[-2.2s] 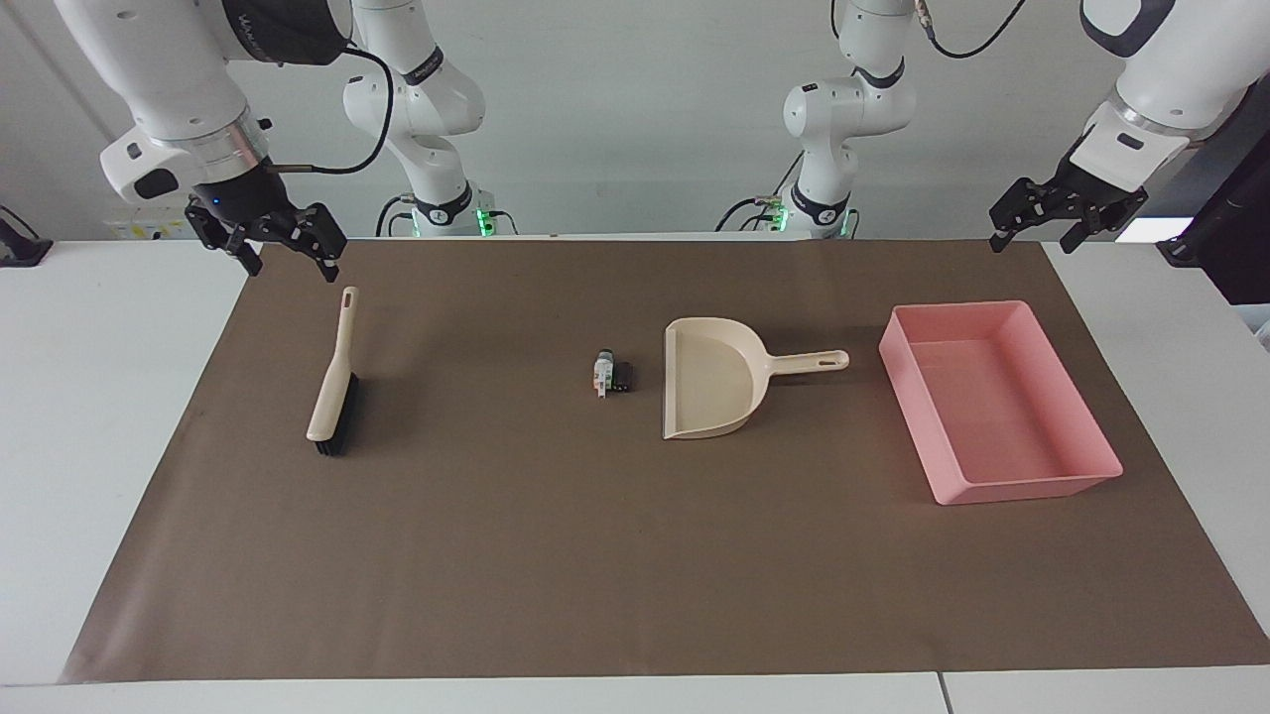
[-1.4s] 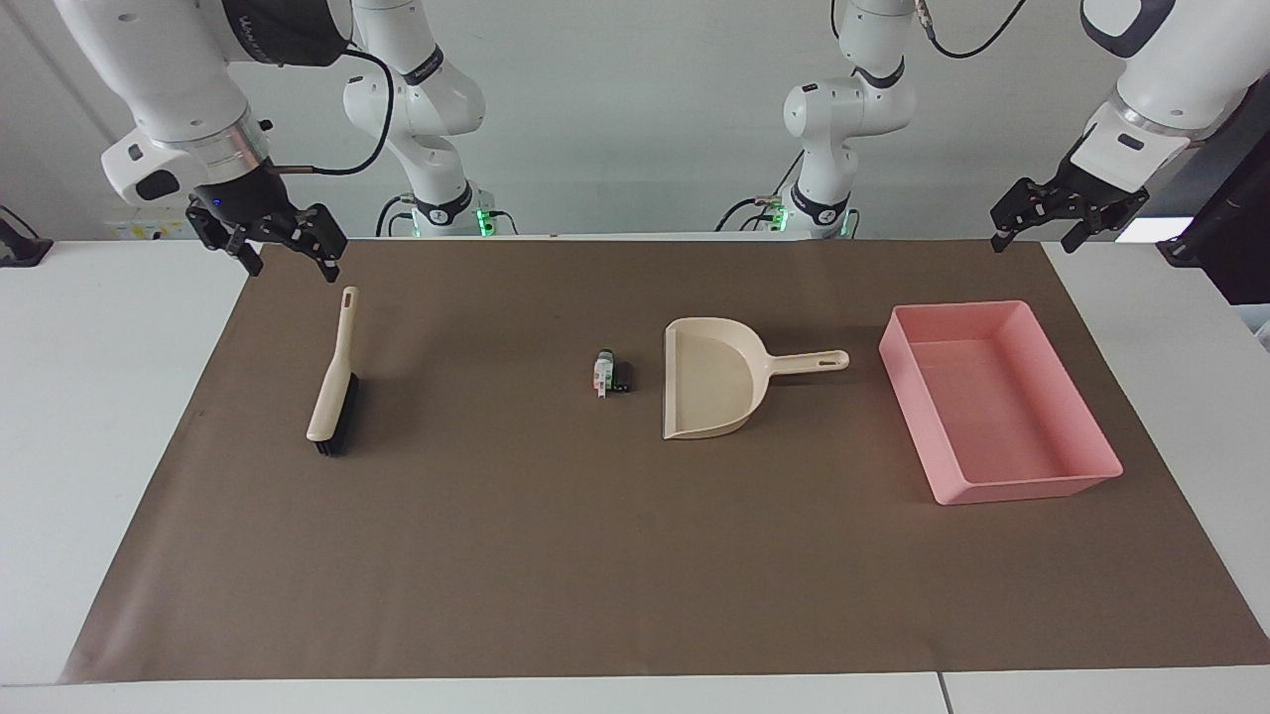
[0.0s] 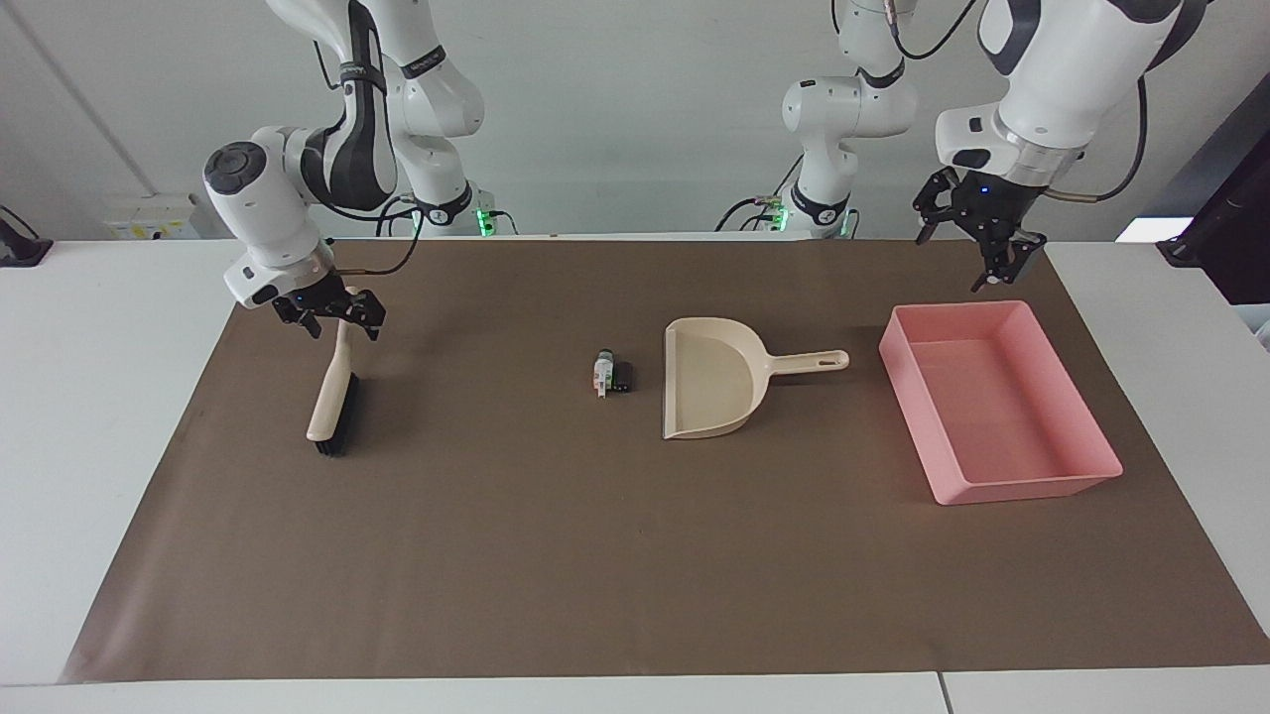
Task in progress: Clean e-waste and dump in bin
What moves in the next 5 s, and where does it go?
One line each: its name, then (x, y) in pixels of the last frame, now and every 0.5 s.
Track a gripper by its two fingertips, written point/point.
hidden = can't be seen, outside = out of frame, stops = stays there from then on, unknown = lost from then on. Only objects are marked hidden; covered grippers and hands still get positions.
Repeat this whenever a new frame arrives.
beige hand brush: (335, 383) (335, 383) (335, 383) (335, 383) (342, 380) (392, 374) (480, 371) (545, 368) (601, 360) (681, 348) (663, 331)
grey and orange electrical switch: (603, 373) (603, 373) (603, 373) (603, 373) (603, 373) (603, 373) (603, 373) (603, 373) (635, 365) (703, 349) (724, 346)
small black electronic component: (621, 375) (621, 375) (621, 375) (621, 375) (621, 375) (621, 375) (621, 375) (621, 375) (657, 374) (728, 375) (735, 379)
robot's left gripper: (926, 242)/(978, 284) (892, 257)/(927, 304) (868, 279)/(897, 326) (813, 313)/(834, 356) (779, 342)/(796, 381) (779, 357)/(793, 387) (782, 365)/(789, 379) (788, 353)/(794, 369) (778, 351)/(781, 366) stops
robot's right gripper: (318, 335)/(371, 337) (317, 334)/(368, 337) (323, 332)/(372, 335) (332, 335)/(367, 337) (342, 338)/(356, 338) (380, 322)/(395, 320) (488, 318)/(503, 318) (536, 327)/(551, 327) (570, 313)/(583, 311) (662, 305)/(674, 301) (654, 278)/(667, 273)

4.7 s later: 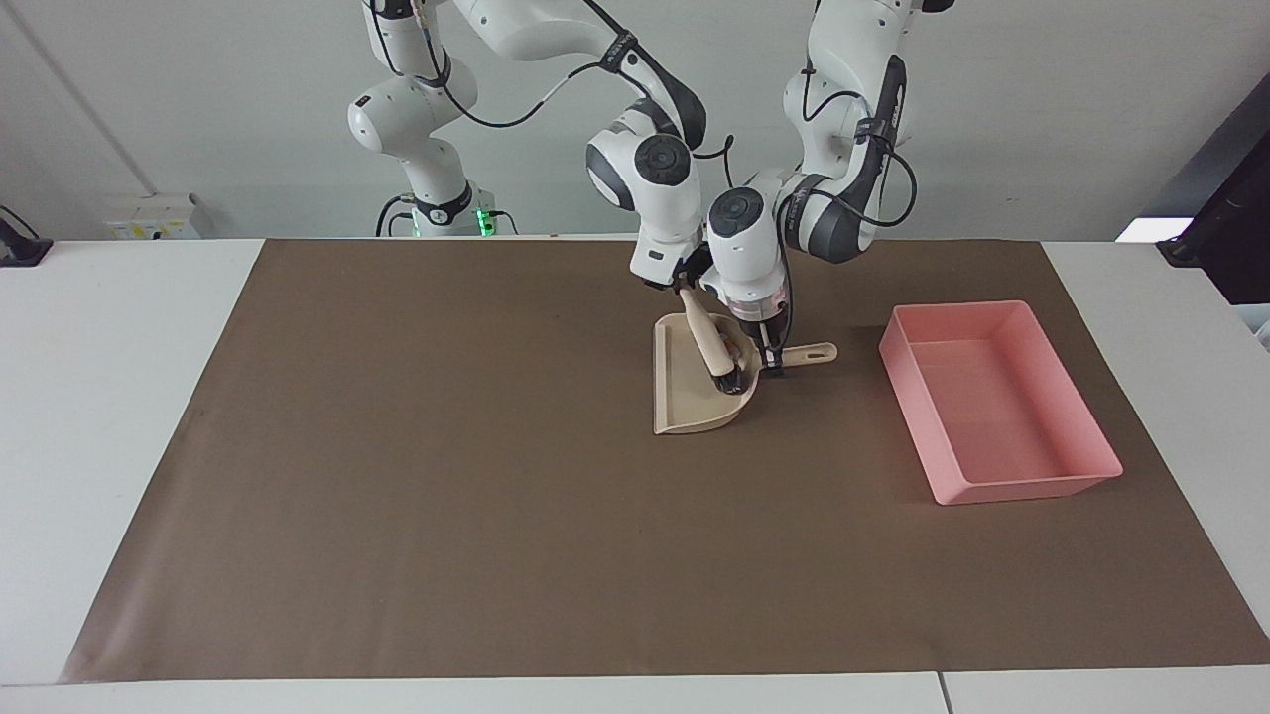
beige hand brush: (708, 339) (618, 323) (454, 369) (372, 384) (342, 386) (348, 380) stops
beige dustpan: (718, 371) (720, 371) (776, 367) (895, 371) (993, 370) (1062, 364) (1066, 370) (1071, 367) (1067, 353) (986, 332) (840, 342)
grey and orange electrical switch: (726, 347) (723, 345) (772, 341) (887, 344) (983, 342) (1052, 333) (1045, 340) (979, 379) (955, 395) stops
small black electronic component: (738, 379) (731, 379) (797, 379) (919, 384) (1013, 383) (1065, 373) hidden hidden hidden hidden hidden
robot's left gripper: (774, 359)/(776, 374) (777, 361)/(780, 377) (835, 361)/(839, 378) (970, 357)/(978, 375) (1093, 356)/(1106, 373) (1157, 339)/(1166, 358) (1146, 340)/(1155, 358) (1146, 321)/(1157, 339) (1157, 281)/(1171, 299) (1065, 281)/(1075, 298) (904, 313)/(908, 330)
robot's right gripper: (677, 292)/(689, 287) (597, 271)/(612, 268) (456, 312)/(471, 313) (359, 339)/(374, 339) (346, 340)/(360, 340) (339, 338)/(367, 337) (295, 340)/(355, 337) (241, 300)/(308, 308) (217, 270)/(282, 286) stops

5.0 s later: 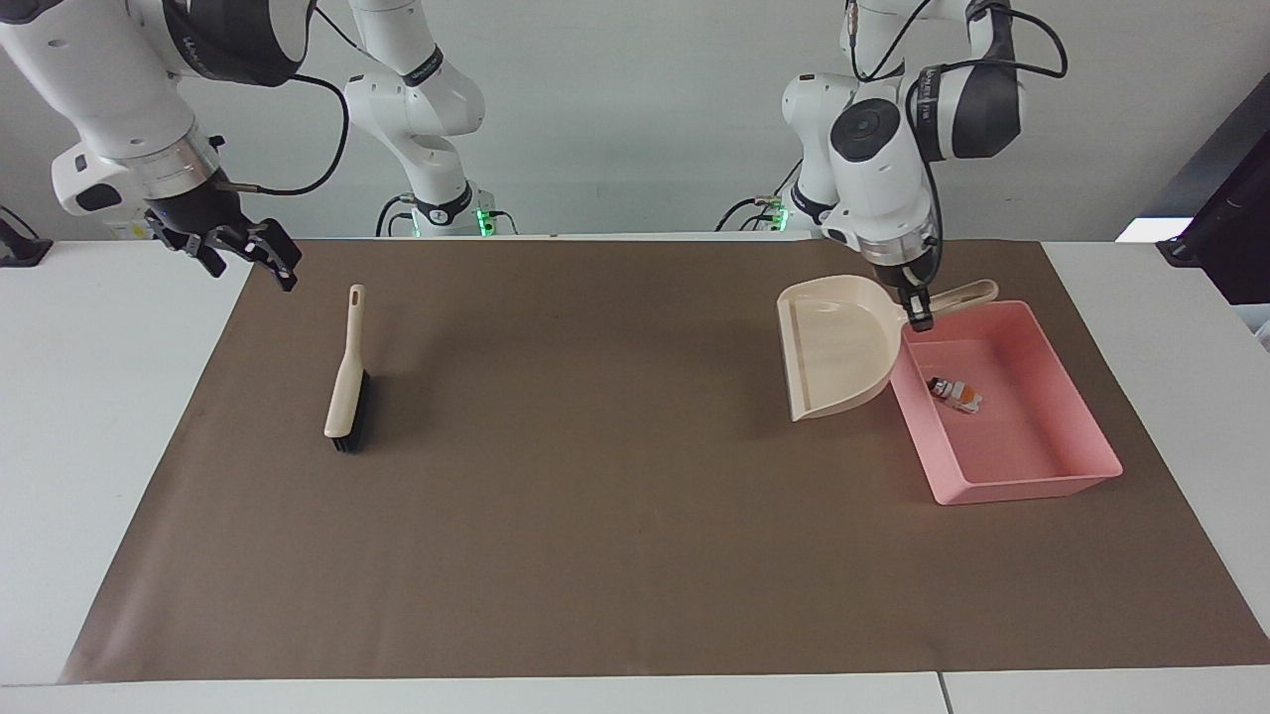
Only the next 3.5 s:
beige dustpan: (851, 341) (743, 353) (723, 362) stops
robot's left gripper: (920, 311)/(926, 328) (795, 332)/(798, 348) (778, 350)/(780, 365) (774, 350)/(776, 366) (804, 318)/(828, 354) (841, 319)/(898, 332) (930, 308)/(991, 307) (979, 255)/(1046, 253)
robot's right gripper: (220, 271)/(287, 285) (233, 269)/(300, 281) (242, 257)/(311, 268) stops

